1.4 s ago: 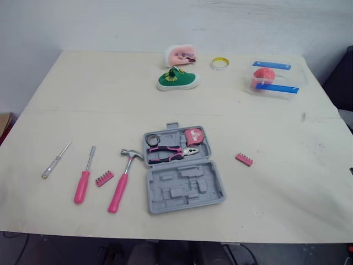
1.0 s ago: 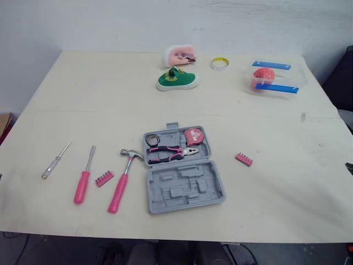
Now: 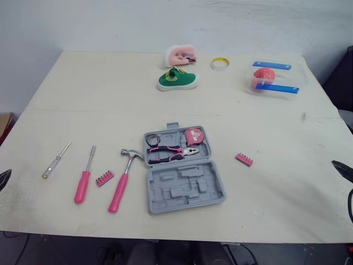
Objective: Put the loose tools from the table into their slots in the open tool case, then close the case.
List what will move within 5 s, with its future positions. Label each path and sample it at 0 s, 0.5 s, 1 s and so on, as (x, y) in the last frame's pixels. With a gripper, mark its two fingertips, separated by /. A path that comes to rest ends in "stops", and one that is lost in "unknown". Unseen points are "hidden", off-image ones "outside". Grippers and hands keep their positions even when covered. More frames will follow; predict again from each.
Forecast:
grey tool case: (183, 170) (184, 170) (185, 170) (186, 169) (187, 168) (191, 171) stops
clear tester screwdriver: (55, 162) (56, 161) (58, 160) (59, 159) (62, 157) (64, 156) (63, 157) stops
pink-handled screwdriver: (84, 177) (86, 176) (87, 176) (89, 175) (91, 174) (93, 172) (91, 173) stops
left gripper: (10, 169)/(12, 170) (61, 170)/(62, 171) (111, 171)/(112, 172) (144, 169)/(146, 170) (154, 162)/(155, 164) (161, 162)/(162, 163) (152, 162)/(154, 163) (64, 156)/(68, 161) (0, 152)/(6, 160) outside (36, 151)/(52, 162)
right gripper: (332, 161)/(332, 162) (291, 160)/(291, 162) (251, 159)/(250, 161) (223, 158)/(223, 160) (216, 158)/(216, 160) (219, 165)/(219, 167) (233, 168)/(233, 170) (298, 161)/(285, 175) (341, 155)/(318, 177) (311, 145)/(292, 170) (268, 134)/(253, 166)

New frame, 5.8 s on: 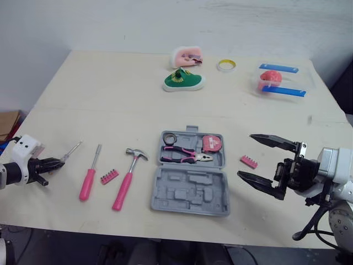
clear tester screwdriver: (63, 159) (86, 140) (171, 160) (177, 164) (183, 168) (187, 171) stops
left gripper: (62, 160)/(65, 163) (83, 139)/(86, 145) (165, 155)/(164, 161) (171, 159)/(171, 165) (178, 164)/(178, 169) (183, 167)/(184, 172) (181, 167)/(182, 171) (185, 163)/(184, 180) (189, 164)/(188, 177) (192, 167)/(192, 169) (191, 168)/(191, 170)
right gripper: (249, 135)/(237, 173) (248, 140)/(238, 176) (258, 152)/(248, 184) (256, 153)/(246, 185) (255, 154)/(244, 187) (253, 151)/(241, 184) (250, 150)/(238, 183) (251, 154)/(239, 187) stops

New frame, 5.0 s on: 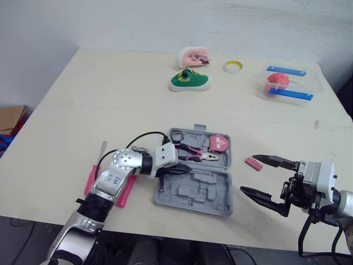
pink-handled hammer: (132, 176) (131, 177) (131, 178) (130, 179) (130, 179) (127, 180) (130, 179) (130, 179) (131, 179) (133, 178) (140, 163)
pink-handled screwdriver: (95, 171) (94, 172) (93, 174) (92, 175) (92, 175) (89, 176) (92, 175) (92, 175) (93, 175) (96, 173) (99, 172)
left gripper: (191, 168)/(191, 170) (152, 153)/(159, 162) (114, 139)/(127, 153) (76, 125)/(95, 145) (4, 150)/(33, 161) (28, 148)/(55, 162) (80, 157)/(105, 172) (108, 176)/(135, 185) (119, 178)/(141, 184) (126, 176)/(140, 180) (137, 159)/(145, 165)
right gripper: (252, 156)/(240, 188) (272, 156)/(257, 186) (291, 156)/(275, 184) (311, 155)/(292, 182) (336, 170)/(314, 192) (306, 154)/(289, 179) (260, 148)/(250, 178) (245, 152)/(239, 186) (237, 154)/(233, 190) (234, 154)/(230, 191) (243, 152)/(236, 188)

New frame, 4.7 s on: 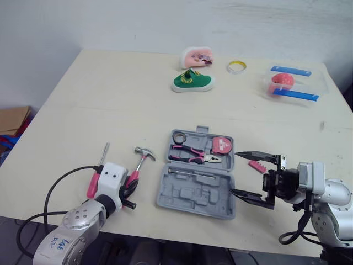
pink-handled hammer: (133, 177) (144, 153) (175, 169) (196, 180) (193, 182) (194, 181) (194, 182) (193, 183) stops
left gripper: (128, 175)/(138, 179) (144, 148)/(150, 156) (174, 165)/(173, 177) (194, 175)/(194, 186) (191, 175)/(191, 188) (195, 170)/(197, 190) (199, 172)/(199, 180) (200, 175)/(200, 178) (200, 180)/(199, 182) (199, 184)/(198, 187) (200, 186)/(198, 189)
right gripper: (234, 153)/(230, 190) (248, 152)/(240, 187) (266, 160)/(255, 193) (267, 169)/(254, 203) stops

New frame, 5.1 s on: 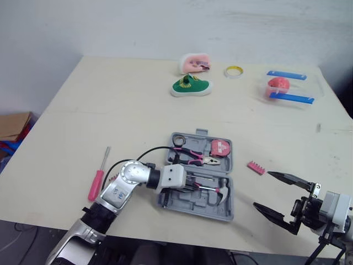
pink bit holder: (117, 179) (115, 176) (115, 177) (114, 177) (114, 177) (114, 177) (114, 177) (114, 177) (117, 175) (121, 172) (147, 180)
pink-handled screwdriver: (99, 176) (97, 174) (96, 174) (95, 174) (95, 174) stops
left gripper: (200, 186)/(199, 189) (138, 135)/(149, 162) (120, 143)/(133, 168) (101, 151)/(117, 174) (88, 159)/(106, 179) (98, 166)/(111, 181) (107, 172)/(116, 183) (111, 173)/(118, 183) (114, 173)/(119, 180) (118, 169)/(123, 177) (146, 175)/(146, 186)
right gripper: (267, 172)/(253, 204) (290, 169)/(274, 199) (284, 162)/(269, 192) (278, 155)/(264, 185) (272, 149)/(259, 179) (264, 149)/(252, 180) (257, 150)/(245, 181) (256, 149)/(244, 181) (255, 149)/(243, 180) (256, 151)/(244, 183) (256, 159)/(245, 191)

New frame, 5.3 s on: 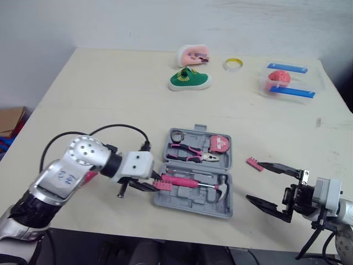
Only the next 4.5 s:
pink bit holder: (162, 185) (164, 189) (171, 189) (171, 188) (171, 187) (172, 186) (171, 187) stops
left gripper: (162, 179)/(160, 190) (164, 183)/(162, 193) (170, 183)/(168, 193) (175, 170)/(173, 186) (177, 164)/(175, 182) (170, 182)/(170, 184) (170, 182)/(170, 184) (170, 184)/(170, 186) (125, 131)/(131, 150) (26, 155)/(50, 169)
right gripper: (257, 163)/(246, 196) (256, 165)/(245, 198) (256, 165)/(244, 198) (254, 165)/(243, 198) (254, 165)/(242, 198) (255, 166)/(243, 197) (255, 166)/(243, 197) (255, 164)/(243, 195) (295, 160)/(276, 185) (352, 179)/(328, 202)

